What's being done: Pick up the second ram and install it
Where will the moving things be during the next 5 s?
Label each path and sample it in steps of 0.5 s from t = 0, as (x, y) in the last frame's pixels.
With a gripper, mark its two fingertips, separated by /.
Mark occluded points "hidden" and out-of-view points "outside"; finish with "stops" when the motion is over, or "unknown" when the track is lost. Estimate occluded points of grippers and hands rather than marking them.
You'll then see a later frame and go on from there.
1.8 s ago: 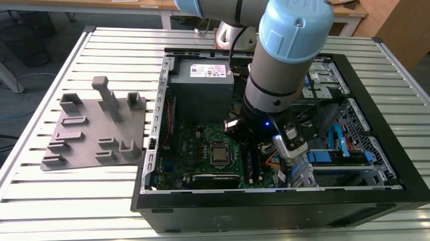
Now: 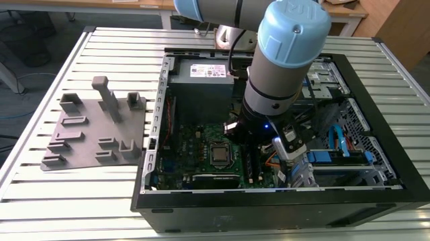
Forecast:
gripper: (249, 150)/(247, 150) (249, 150)/(247, 150) (251, 150)/(246, 150) (252, 147)/(247, 147) (254, 142)/(248, 142) (252, 137)/(252, 137) (253, 136)/(252, 136) (253, 136)/(252, 136) (253, 136)/(252, 136) (252, 136)/(251, 136) (250, 134)/(250, 134)

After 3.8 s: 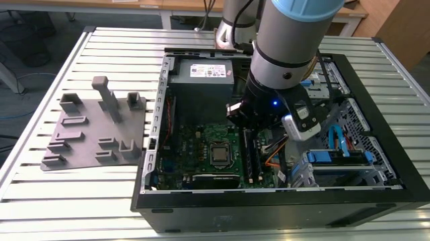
gripper: (253, 136)/(252, 136) (252, 137)/(252, 137) (251, 135)/(250, 135) (249, 133)/(249, 133) (248, 132)/(248, 132) (247, 131)/(247, 131) (247, 131)/(246, 131) (246, 131)/(246, 131) (247, 129)/(247, 129) (248, 135)/(248, 135) (249, 142)/(249, 142)

